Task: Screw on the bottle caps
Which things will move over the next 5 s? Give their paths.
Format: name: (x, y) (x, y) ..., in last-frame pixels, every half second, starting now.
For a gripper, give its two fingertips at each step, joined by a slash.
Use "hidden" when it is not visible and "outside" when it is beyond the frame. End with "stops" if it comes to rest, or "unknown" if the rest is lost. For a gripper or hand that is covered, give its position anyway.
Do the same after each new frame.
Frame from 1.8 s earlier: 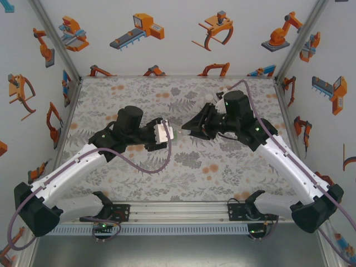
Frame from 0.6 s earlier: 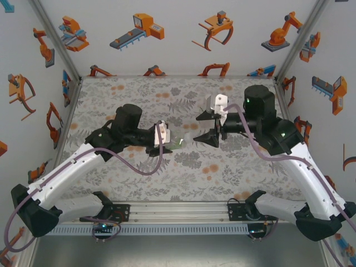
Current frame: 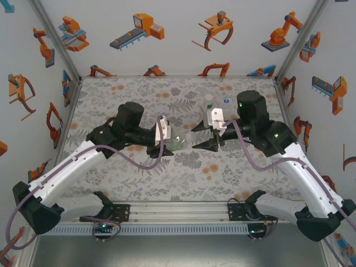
clear bottle with green label: (177, 142) (178, 142) (178, 138) (179, 135) (179, 132) (178, 132) (179, 135) (179, 132) (179, 131) stops
white bottle cap: (190, 137) (191, 136) (191, 133) (192, 130) (192, 127) (191, 127) (191, 130) (191, 128) (191, 126) (189, 126) (186, 121)
robot's left gripper: (178, 138)/(178, 151) (179, 138)/(178, 151) (179, 138)/(178, 151) (180, 134)/(180, 146) (179, 127)/(181, 139) (177, 127)/(180, 139) (179, 129)/(181, 142) (179, 127)/(181, 139) (178, 126)/(181, 138) (176, 122)/(180, 140) (162, 124)/(169, 144)
robot's right gripper: (190, 144)/(189, 129) (189, 140)/(188, 128) (188, 138)/(188, 128) (190, 124)/(194, 119) (195, 116)/(199, 120) (194, 115)/(198, 119) (191, 114)/(196, 119) (190, 113)/(196, 119) (191, 113)/(196, 118) (190, 115)/(195, 119) (185, 111)/(191, 113)

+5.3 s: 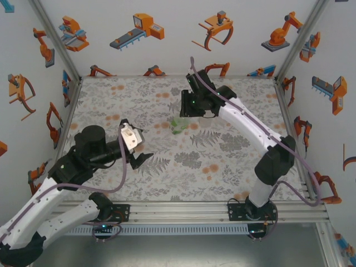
clear bottle with green label: (180, 123) (181, 119) (182, 116) stops
robot's left gripper: (146, 129)/(155, 149) (130, 136)/(142, 155) (128, 137)/(141, 155) (128, 136)/(141, 154) (127, 136)/(141, 154) (140, 129)/(154, 148) (147, 113)/(163, 128) (130, 112)/(149, 120) (109, 120)/(129, 122) (105, 119)/(125, 121) (105, 124)/(123, 125)
robot's right gripper: (181, 105)/(188, 105) (176, 99)/(183, 98) (176, 101)/(183, 99) (176, 102)/(184, 100) (174, 97)/(184, 94) (178, 104)/(188, 101) (199, 122)/(212, 119) (236, 130)/(251, 127) (250, 125)/(266, 127) (244, 114)/(260, 116) (241, 123)/(257, 125)

